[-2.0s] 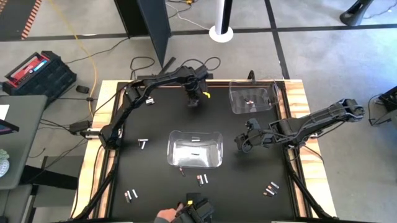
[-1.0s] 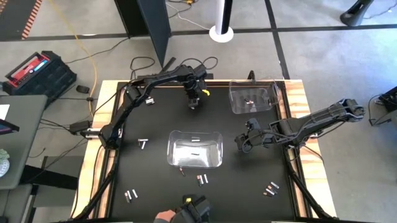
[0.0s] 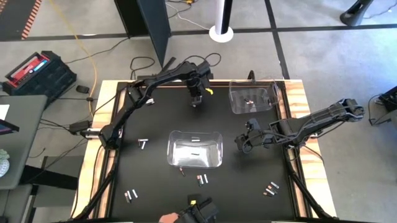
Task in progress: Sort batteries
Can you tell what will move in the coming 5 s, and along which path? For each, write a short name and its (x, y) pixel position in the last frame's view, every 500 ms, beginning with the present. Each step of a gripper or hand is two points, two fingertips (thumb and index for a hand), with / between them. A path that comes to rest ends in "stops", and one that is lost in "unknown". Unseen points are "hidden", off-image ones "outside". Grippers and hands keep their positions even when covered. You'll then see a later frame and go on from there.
silver battery: (194, 105) (198, 123) (202, 141) (205, 157) (200, 158) hidden hidden (197, 142) stops
left gripper: (192, 105)/(196, 105) (196, 123)/(200, 123) (200, 140)/(204, 140) (203, 156)/(207, 156) (199, 158)/(202, 158) (194, 152)/(199, 152) (194, 149)/(200, 150) (199, 152)/(207, 152) (204, 139)/(212, 139) (199, 118)/(208, 117) (193, 109)/(202, 109)
right gripper: (238, 146)/(236, 142) (239, 149)/(238, 145) (241, 152)/(239, 148) (243, 155)/(241, 151) (244, 158)/(242, 153) (244, 158)/(243, 154) (244, 158)/(243, 154) (244, 159)/(243, 154) (244, 159)/(243, 154) (242, 155)/(241, 151) (241, 151)/(239, 147)

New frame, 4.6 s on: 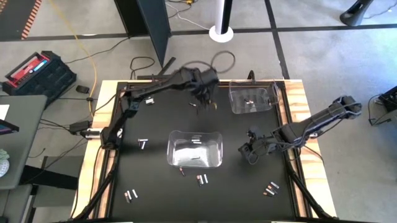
left gripper: (198, 113)/(207, 112) (192, 108)/(200, 108) (188, 103)/(195, 105) (189, 104)/(196, 106) stops
human hand: outside outside (186, 222)/(180, 209) (191, 222)/(186, 216) stops

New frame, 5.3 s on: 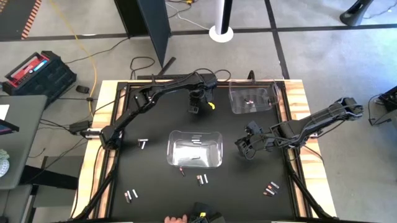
left gripper: (191, 104)/(195, 105) (194, 106)/(198, 107) (197, 108)/(201, 109) (199, 111)/(205, 112) (199, 113)/(206, 114) (197, 115)/(204, 116) (195, 115)/(201, 116) (196, 114)/(200, 115) (199, 112)/(203, 113) (202, 110)/(205, 111) (215, 101)/(218, 102)
right gripper: (239, 149)/(237, 144) (239, 149)/(237, 144) (242, 152)/(241, 148) (246, 156)/(244, 152) (247, 158)/(245, 153) (245, 156)/(243, 152) stops

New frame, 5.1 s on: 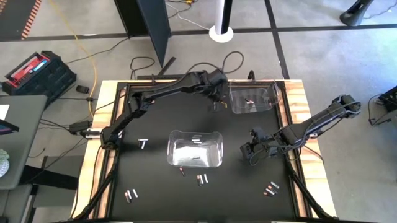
black and copper battery: hidden hidden (242, 87) (240, 95) (239, 97) (244, 99) (247, 100) stops
left gripper: (218, 99)/(221, 100) (238, 82)/(239, 86) (241, 86)/(242, 89) (239, 93)/(240, 96) (239, 95)/(239, 98) (238, 93)/(239, 98) (238, 90)/(239, 96) (225, 89)/(227, 95) (198, 104)/(201, 108) (183, 128)/(189, 130) (177, 138)/(185, 140)

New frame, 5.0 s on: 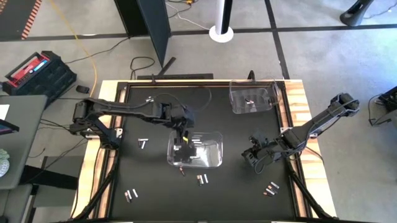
silver battery: (197, 142) (197, 142) (197, 142) (197, 143) (199, 145) (205, 125) (197, 121) (198, 120) stops
clear plastic container: (195, 149) (195, 149) (195, 149) (194, 147) (198, 137) (198, 116) (188, 117) stops
left gripper: (177, 138)/(185, 140) (174, 140)/(182, 142) (173, 141)/(179, 143) (177, 139)/(181, 140) (181, 130)/(183, 131) (181, 117)/(184, 118) (172, 118)/(176, 119) (172, 118)/(176, 119) (170, 118)/(176, 119) (174, 116)/(181, 118) (181, 113)/(189, 115)

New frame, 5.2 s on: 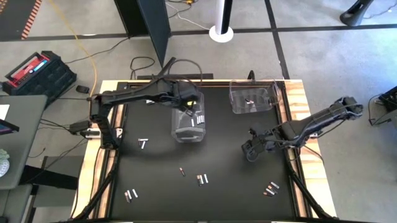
black and copper battery: (247, 100) (247, 100) (247, 100) hidden hidden (247, 100) (247, 100) (247, 101) (241, 101) (230, 103) (223, 104)
clear plastic container: (253, 97) (253, 97) (253, 97) (253, 97) (253, 97) (253, 97) (253, 97) (253, 97) (246, 99) (238, 105) (233, 108)
left gripper: (184, 111)/(192, 114) (185, 109)/(191, 106) (170, 106)/(175, 100) (163, 104)/(166, 98) (166, 104)/(165, 97) (165, 105)/(164, 98) (164, 106)/(163, 100) (164, 106)/(163, 100) (164, 105)/(163, 98) stops
right gripper: (244, 153)/(243, 148) (237, 136)/(235, 129) (235, 124)/(234, 116) (247, 113)/(248, 105) (256, 109)/(257, 102) (256, 106)/(259, 100) (256, 104)/(260, 100) (257, 104)/(260, 101) (253, 105)/(255, 102) (243, 104)/(245, 101) (237, 103)/(239, 100)

